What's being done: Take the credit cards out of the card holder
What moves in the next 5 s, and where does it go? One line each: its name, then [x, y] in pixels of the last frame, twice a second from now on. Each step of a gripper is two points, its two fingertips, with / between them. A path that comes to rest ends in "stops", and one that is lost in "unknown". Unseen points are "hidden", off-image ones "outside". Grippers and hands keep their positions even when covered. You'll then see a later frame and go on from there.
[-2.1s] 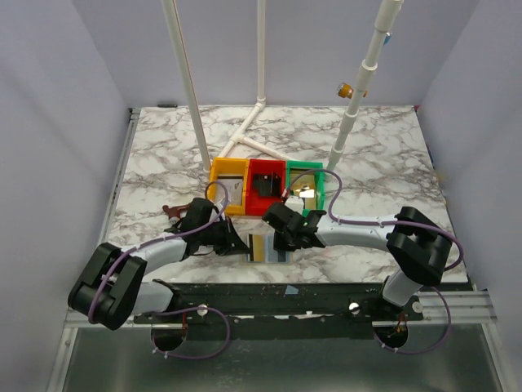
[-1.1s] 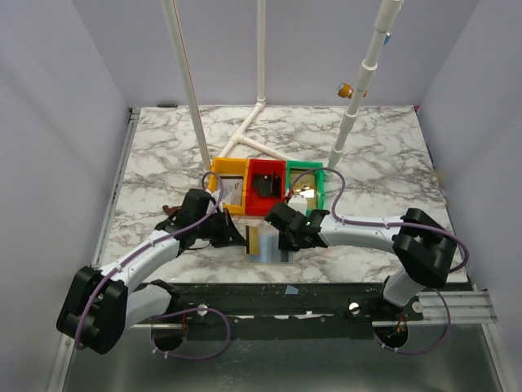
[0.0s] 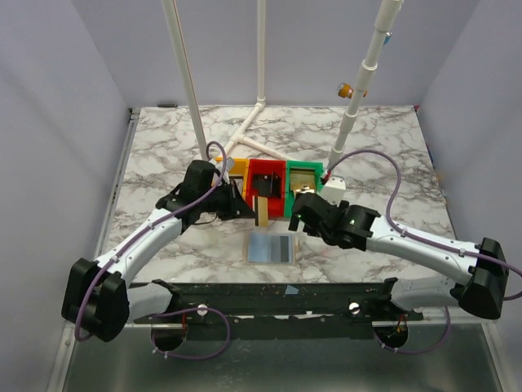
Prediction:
gold credit card: [261, 212] [276, 203] [289, 199] [302, 194] [303, 194] [303, 196] stops
robot's left gripper: [255, 214]/[255, 214] [282, 187]/[282, 187] [299, 181]/[299, 181] [306, 181]/[306, 181] [310, 184]/[310, 184] [305, 185]/[316, 182] [304, 176]/[316, 174] [270, 188]/[289, 185] [248, 220]/[269, 217] [252, 235]/[269, 232] [274, 245]/[275, 245]
robot's right gripper: [294, 219]/[323, 224] [308, 215]/[338, 223] [313, 215]/[342, 223] [313, 215]/[343, 224] [313, 215]/[342, 224] [313, 216]/[342, 224] [312, 216]/[342, 224] [304, 216]/[334, 224] [293, 218]/[322, 224] stops

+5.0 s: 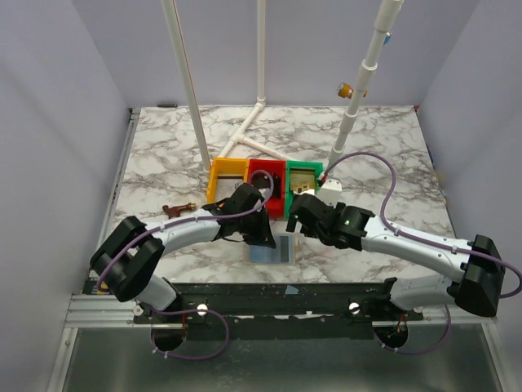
robot's left gripper: [275, 245]/[275, 245] [285, 248]/[285, 248] [282, 249]/[282, 249] [274, 248]/[274, 248] [265, 248]/[265, 248] [262, 246]/[262, 246] [258, 246]/[258, 246] [253, 246]/[253, 246] [248, 244]/[248, 244] [252, 238]/[252, 238] [259, 243]/[259, 243]
robot's right gripper: [291, 221]/[320, 226] [293, 221]/[322, 227] [293, 221]/[322, 227] [293, 222]/[321, 228] [284, 228]/[313, 231] [279, 237]/[285, 238] [273, 245]/[273, 245] [271, 246]/[271, 246] [271, 246]/[271, 246] [272, 245]/[272, 245] [277, 244]/[277, 244]

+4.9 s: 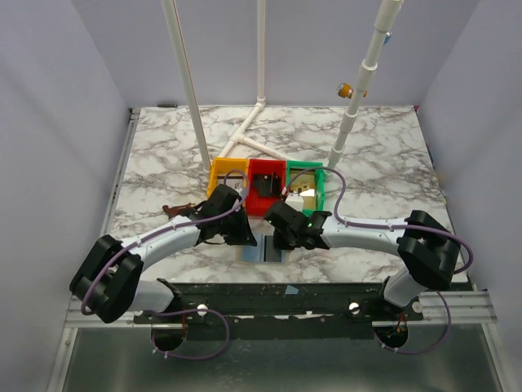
robot's left gripper: [256, 243]/[256, 243] [260, 243]/[264, 242] [261, 244]/[267, 243] [260, 248]/[265, 247] [260, 248]/[265, 247] [261, 249]/[263, 248] [261, 250]/[262, 250] [261, 249]/[261, 249] [261, 248]/[261, 248] stops

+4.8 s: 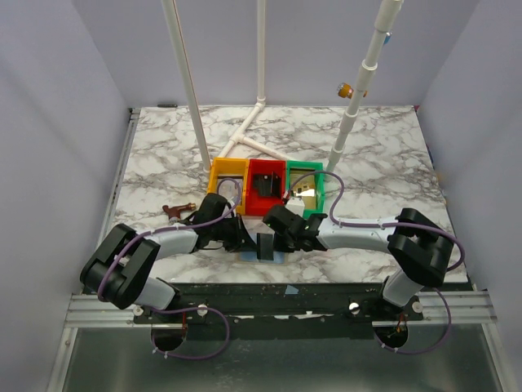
black credit card: [265, 247] [263, 247] [260, 247] [258, 247] [254, 244] [251, 240] [250, 236] [252, 223] [259, 197] [263, 185] [264, 185]
robot's left gripper: [258, 248]/[258, 248] [256, 249]/[256, 249] [255, 249]/[255, 249] [250, 249]/[250, 249] [247, 247]/[247, 247] [245, 242]/[245, 242] [244, 238]/[244, 238] [245, 229]/[245, 229] [254, 196]/[254, 196] [267, 178]/[267, 178] [272, 182]/[272, 182]
robot's right gripper: [276, 247]/[276, 247] [277, 246]/[277, 246] [277, 246]/[277, 246] [277, 246]/[277, 246] [277, 246]/[277, 246] [278, 246]/[278, 246] [283, 247]/[283, 247] [274, 237]/[301, 238] [287, 226]/[316, 230] [297, 222]/[326, 228] [300, 223]/[329, 229]

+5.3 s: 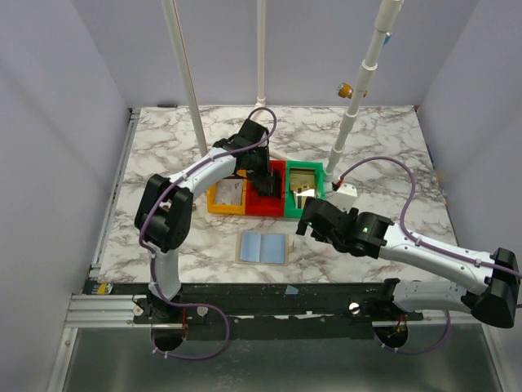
tan card holder with blue sleeves: [263, 248] [263, 248] [263, 248] [263, 248] [263, 248] [263, 248] [263, 248] [264, 248] [267, 248] [271, 247] [274, 247]
robot's left gripper: [273, 182]/[273, 182] [274, 180]/[274, 180] [269, 179]/[279, 177] [258, 179]/[276, 177] [235, 219]/[254, 217] [230, 248]/[243, 246] [235, 245]/[244, 243] [239, 245]/[243, 244] [242, 245]/[242, 245] [248, 240]/[248, 240] [265, 239]/[265, 239]
robot's right gripper: [301, 223]/[329, 230] [301, 224]/[329, 230] [301, 224]/[329, 231] [297, 225]/[325, 231] [285, 234]/[313, 237] [280, 238]/[306, 240] [283, 242]/[301, 243] [290, 246]/[295, 247] stops

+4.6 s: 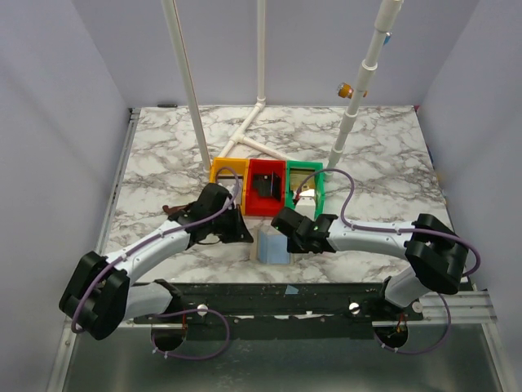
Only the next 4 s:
robot's left gripper: [253, 239]/[253, 239] [270, 239]/[270, 239] [280, 241]/[281, 240] [281, 245]/[282, 245] [280, 241]/[282, 241] [279, 237]/[280, 237] [270, 218]/[274, 218] [223, 192]/[249, 192] [209, 192]/[236, 191]
robot's right gripper: [293, 246]/[293, 246] [290, 243]/[292, 243] [290, 242]/[295, 242] [291, 240]/[297, 241] [296, 237]/[302, 238] [298, 236]/[304, 237] [294, 229]/[307, 231] [292, 206]/[321, 212] [302, 194]/[330, 201]

